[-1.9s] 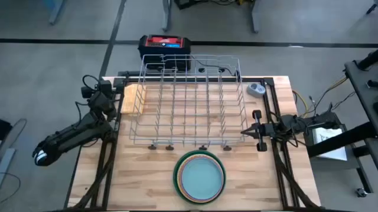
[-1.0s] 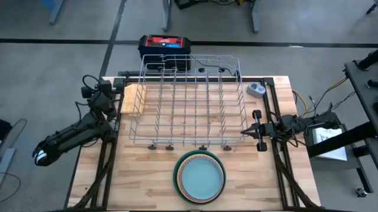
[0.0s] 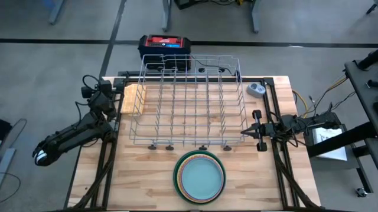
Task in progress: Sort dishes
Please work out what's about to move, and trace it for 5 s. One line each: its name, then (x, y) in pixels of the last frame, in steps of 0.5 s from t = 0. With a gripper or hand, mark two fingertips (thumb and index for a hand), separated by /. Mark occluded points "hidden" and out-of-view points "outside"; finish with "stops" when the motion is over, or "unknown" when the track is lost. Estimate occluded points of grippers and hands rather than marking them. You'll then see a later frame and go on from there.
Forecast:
left gripper: (112, 84)/(114, 85) (120, 81)/(121, 82) (127, 78)/(129, 80) (137, 79)/(139, 80) (154, 89)/(155, 90) (169, 98)/(170, 99) (178, 101)/(179, 102) (182, 99)/(184, 100) (188, 114)/(190, 116) (194, 134)/(195, 136) (185, 153)/(186, 156)
right gripper: (240, 132)/(240, 133) (240, 132)/(240, 133) (240, 132)/(240, 133) (240, 132)/(240, 133) (241, 133)/(241, 134) (242, 136)/(243, 137) (243, 141)/(243, 142) (243, 146)/(243, 147) (241, 147)/(242, 148) (239, 146)/(240, 147) (237, 141)/(238, 142)

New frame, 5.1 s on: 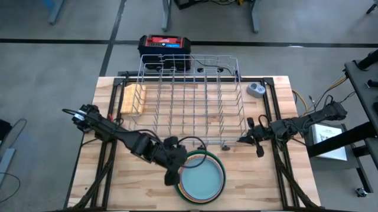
left gripper: (182, 157)/(183, 160) (180, 159)/(181, 164) (180, 162)/(183, 166) (181, 165)/(184, 168) (181, 168)/(185, 170) stops
right gripper: (237, 140)/(237, 141) (240, 140)/(241, 141) (241, 138)/(241, 140) (241, 137)/(241, 138) (242, 135)/(242, 136) stops

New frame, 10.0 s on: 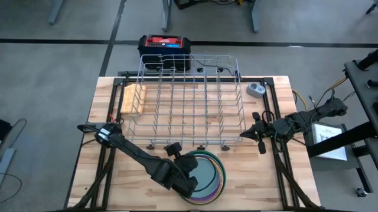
light teal plate: (197, 177) (195, 175) (194, 172) (193, 168) (190, 138) (184, 111) (173, 84) (155, 68) (145, 63) (146, 58) (160, 52)
left gripper: (182, 164)/(185, 166) (183, 161)/(185, 162) (183, 157)/(185, 159) (184, 153)/(185, 154) (175, 125)/(177, 127) (168, 98)/(169, 101) (154, 72)/(155, 74) (139, 60)/(141, 62) (132, 58)/(134, 60) (136, 54)/(138, 56) (151, 43)/(153, 45)
right gripper: (239, 134)/(239, 135) (239, 134)/(239, 135) (239, 134)/(239, 135) (239, 134)/(239, 135) (239, 134)/(239, 135) (239, 134)/(239, 135) (239, 134)/(239, 135) (239, 134)/(239, 135) (238, 134)/(238, 135) (238, 129)/(238, 130) (242, 109)/(241, 110)

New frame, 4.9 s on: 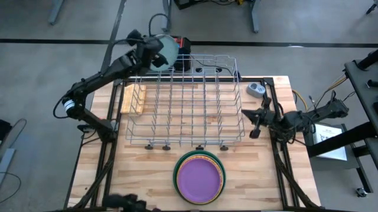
light teal plate: (161, 53) (155, 46) (151, 54) (152, 60) (152, 61) (153, 63) (154, 66) (154, 68) stops
left gripper: (152, 45)/(154, 47) (146, 37)/(148, 38) (143, 44)/(145, 46) (144, 49)/(145, 51) (144, 49)/(145, 51) (144, 52)/(146, 52) (143, 56)/(149, 53) (143, 59)/(151, 55) (141, 57)/(149, 53) (142, 56)/(150, 51) (166, 81)/(171, 75)
human hand: outside (111, 192)/(108, 183) (110, 190)/(106, 181) (111, 189)/(108, 180) (111, 189)/(108, 181) (111, 191)/(107, 183) (110, 193)/(106, 184) (108, 195)/(103, 186) (105, 198)/(99, 190) (102, 201)/(96, 193) outside

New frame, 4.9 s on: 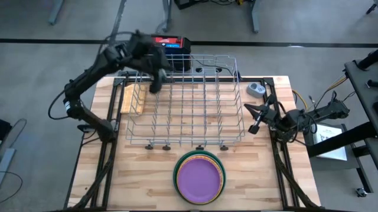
left gripper: (164, 72)/(170, 67) (174, 116)/(177, 108) (175, 142)/(177, 135) (174, 164)/(177, 156) (176, 174)/(179, 167) (174, 181)/(177, 174) (175, 180)/(178, 174) (177, 181)/(179, 176) (179, 181)/(180, 179) stops
right gripper: (245, 104)/(244, 105) (243, 107)/(242, 108) (241, 122)/(241, 123) (249, 146)/(249, 147) (242, 164)/(243, 165) (227, 169)/(228, 171) (224, 170)/(225, 172) (220, 173)/(221, 174) (219, 174)/(219, 176) (220, 176)/(220, 177) (220, 172)/(220, 174)

